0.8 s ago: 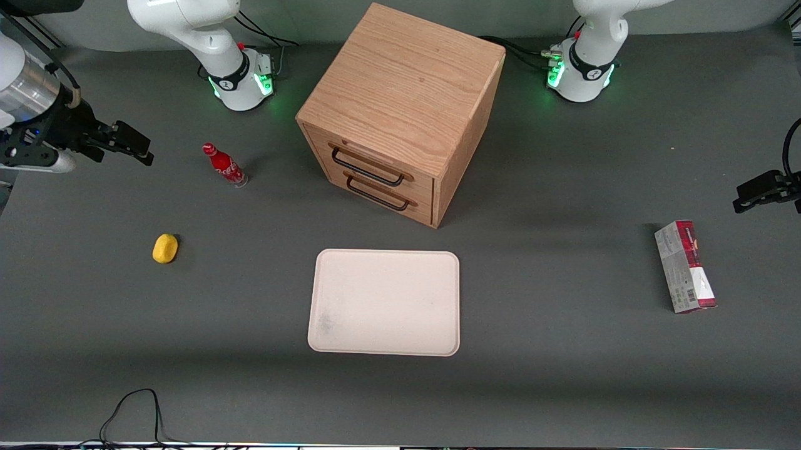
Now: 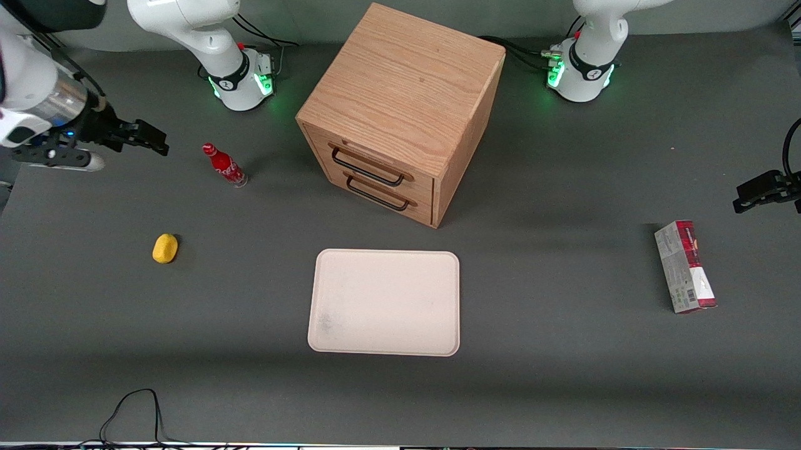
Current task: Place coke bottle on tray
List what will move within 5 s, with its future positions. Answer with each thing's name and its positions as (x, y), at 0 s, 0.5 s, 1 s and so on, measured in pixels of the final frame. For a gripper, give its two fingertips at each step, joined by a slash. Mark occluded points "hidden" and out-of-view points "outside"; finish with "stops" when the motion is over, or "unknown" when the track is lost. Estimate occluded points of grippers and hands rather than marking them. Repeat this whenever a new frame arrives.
red coke bottle: (225, 166) (225, 166) (225, 166) (225, 166) (224, 166) (216, 169) (198, 191) (225, 229) (274, 271) (323, 314) (334, 324)
gripper: (122, 148)/(165, 151) (175, 142)/(208, 142) (195, 149)/(226, 149) (205, 156)/(230, 157) (213, 157)/(224, 157) (196, 156)/(208, 156) (171, 175)/(187, 174) (214, 227)/(231, 224) (293, 301)/(308, 297) (310, 314)/(324, 311) (300, 322)/(333, 316)

